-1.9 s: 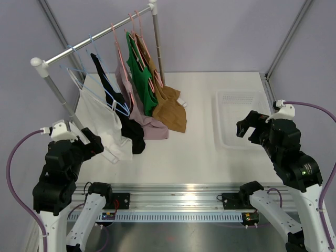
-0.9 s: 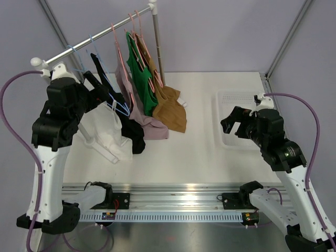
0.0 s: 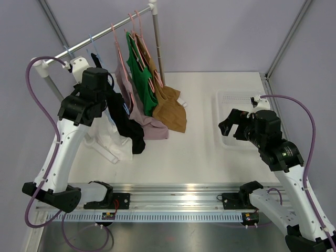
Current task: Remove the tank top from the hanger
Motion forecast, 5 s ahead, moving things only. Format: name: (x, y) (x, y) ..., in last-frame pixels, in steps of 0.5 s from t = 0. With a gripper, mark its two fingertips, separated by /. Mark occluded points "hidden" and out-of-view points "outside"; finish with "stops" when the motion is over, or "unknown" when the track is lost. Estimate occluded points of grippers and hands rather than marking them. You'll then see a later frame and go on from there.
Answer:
white tank top: (104, 122) (104, 122) (106, 122) (114, 144) (126, 150) (137, 150) (141, 149) (154, 149) (182, 152) (186, 158) (185, 162)
light blue hanger: (90, 89) (88, 86) (94, 101) (106, 135) (134, 149) (151, 151) (153, 149) (156, 143) (169, 109) (178, 77) (167, 70)
robot's left gripper: (96, 92)/(96, 92) (92, 86)/(92, 86) (98, 106)/(98, 106) (108, 145)/(108, 145) (135, 168)/(135, 168) (151, 158)/(151, 158) (154, 158)/(154, 158) (153, 158)/(153, 158) (159, 128)/(159, 128) (187, 102)/(187, 102) (172, 87)/(172, 87)
robot's right gripper: (220, 124)/(238, 127) (220, 125)/(238, 127) (216, 126)/(234, 127) (203, 130)/(216, 127) (184, 142)/(193, 138) (179, 139)/(186, 136) (183, 132)/(183, 132) (210, 116)/(210, 116) (232, 102)/(232, 102) (207, 126)/(207, 126) (199, 133)/(200, 132)

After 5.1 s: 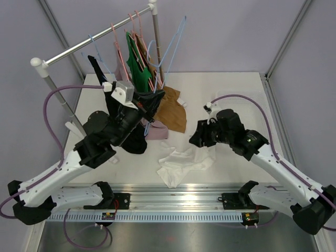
white tank top: (185, 163) (185, 163) (185, 163) (185, 163) (185, 163) (185, 163) (185, 163) (184, 160) (194, 134) (234, 111) (240, 125)
light blue hanger: (162, 70) (116, 94) (87, 108) (72, 108) (84, 86) (81, 82) (87, 86) (84, 87) (86, 86) (85, 87) (87, 88)
robot's left gripper: (164, 90)/(164, 91) (121, 109)/(121, 109) (82, 125)/(82, 125) (100, 113)/(100, 113) (94, 91)/(94, 91) (91, 90)/(91, 90) (91, 96)/(101, 89) (74, 112)/(94, 102) (78, 122)/(98, 119) (82, 102)/(102, 97) (88, 82)/(109, 73)
robot's right gripper: (190, 140)/(197, 138) (188, 147)/(205, 144) (187, 149)/(204, 146) (186, 142)/(203, 139) (191, 139)/(208, 136) (188, 141)/(206, 137) (178, 157)/(194, 150) (182, 161)/(185, 160) (198, 123)/(198, 123) (232, 100)/(249, 104) (227, 99)/(247, 105)

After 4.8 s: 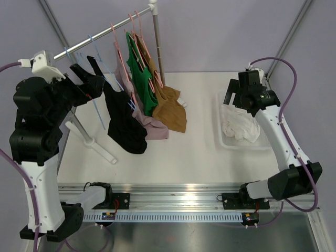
black tank top: (123, 114) (123, 114) (123, 114) (122, 111) (122, 116) (125, 138) (129, 149) (132, 148) (139, 145) (148, 140) (158, 138)
light blue hanger: (108, 78) (108, 78) (109, 76) (102, 74) (101, 89) (115, 127) (131, 160) (134, 160) (141, 155) (149, 132) (164, 89)
robot's left gripper: (83, 85)/(103, 77) (101, 77)/(121, 70) (109, 76)/(115, 75) (109, 74)/(109, 74) (99, 79)/(99, 79) (115, 128)/(115, 128) (132, 162)/(132, 162) (138, 163)/(138, 163) (139, 161)/(139, 161) (146, 151)/(146, 151) (154, 113)/(154, 113)
robot's right gripper: (229, 101)/(249, 105) (217, 105)/(235, 110) (214, 107)/(232, 110) (214, 108)/(231, 110) (214, 108)/(231, 110) (198, 119)/(210, 116) (164, 143)/(175, 134) (155, 142)/(163, 136) (172, 130)/(172, 130) (201, 120)/(201, 120) (212, 112)/(212, 112)

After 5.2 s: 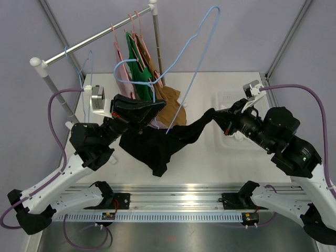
black tank top: (160, 141) (160, 141) (161, 138) (161, 136) (158, 137) (161, 144) (158, 149) stops
light blue hanger: (174, 71) (160, 60) (156, 55) (158, 54) (165, 56) (186, 64) (147, 63) (96, 58) (102, 83) (108, 92) (105, 81)
robot's left gripper: (164, 100)/(164, 100) (155, 88)/(155, 89) (153, 81)/(153, 81) (154, 74)/(154, 74) (166, 78)/(166, 78) (187, 95)/(187, 95) (155, 86)/(155, 86) (109, 74)/(109, 74) (105, 99)/(105, 99) (115, 95)/(115, 95) (105, 76)/(105, 76)
robot's right gripper: (210, 112)/(210, 112) (198, 127)/(198, 127) (198, 131)/(198, 131) (217, 129)/(217, 129) (200, 137)/(200, 137) (189, 136)/(189, 136) (193, 149)/(193, 149) (184, 143)/(200, 140) (187, 137)/(204, 133) (188, 134)/(206, 130) (191, 134)/(209, 130)

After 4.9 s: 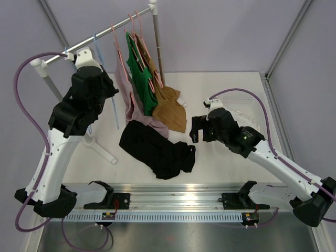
black tank top: (157, 150) (157, 150) (157, 150) (155, 149) (176, 140) (206, 133) (236, 127) stops
light blue hanger: (106, 81) (102, 80) (100, 79) (97, 79) (98, 80) (100, 80) (101, 80) stops
robot's left gripper: (110, 81)/(110, 81) (101, 80)/(101, 80) (95, 88)/(114, 79) (81, 95)/(100, 88) (86, 116)/(106, 111) (89, 128)/(109, 127) (86, 107)/(107, 105) (106, 78)/(129, 74) (116, 71)/(130, 69) (122, 69)/(122, 69) (117, 64)/(117, 64)
robot's right gripper: (191, 134)/(209, 130) (188, 136)/(206, 131) (168, 154)/(183, 145) (165, 161)/(176, 154) (180, 141)/(180, 141) (240, 99)/(241, 99) (235, 107)/(255, 111) (225, 103)/(244, 107) (217, 109)/(234, 112) stops

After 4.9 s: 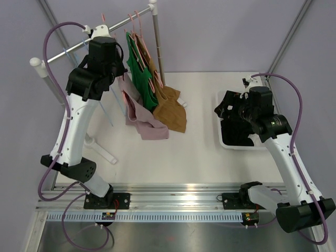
light blue hanger: (89, 87) (86, 88) (82, 87) (86, 86) (77, 87) (86, 86) (85, 86) (83, 86) (85, 87) (86, 88) (89, 87)
light blue hanger: (103, 79) (97, 81) (99, 80) (100, 79) (96, 79) (100, 79) stops
mauve pink tank top: (139, 105) (140, 119) (142, 145) (145, 151) (146, 151) (147, 152) (155, 150) (159, 158) (181, 162) (192, 164) (193, 165)
pink hanger: (117, 60) (124, 92) (134, 135) (145, 160) (146, 157) (147, 156) (151, 150) (151, 110) (119, 76) (108, 86) (105, 75)
robot's left gripper: (118, 64)/(118, 64) (124, 92)/(124, 92) (130, 137)/(130, 137) (144, 163)/(144, 164) (146, 161)/(146, 161) (146, 160)/(146, 160) (145, 160)/(145, 160) (140, 137)/(140, 137) (127, 91)/(127, 91) (110, 96)/(110, 96) (115, 84)/(115, 84)
robot's right gripper: (216, 110)/(232, 112) (206, 111)/(219, 111) (179, 130)/(188, 123) (167, 136)/(177, 130) (165, 139)/(175, 134) (172, 135)/(172, 135) (194, 120)/(194, 120) (194, 123)/(194, 123) (198, 134)/(198, 133) (184, 144)/(196, 138) (184, 140)/(198, 135)

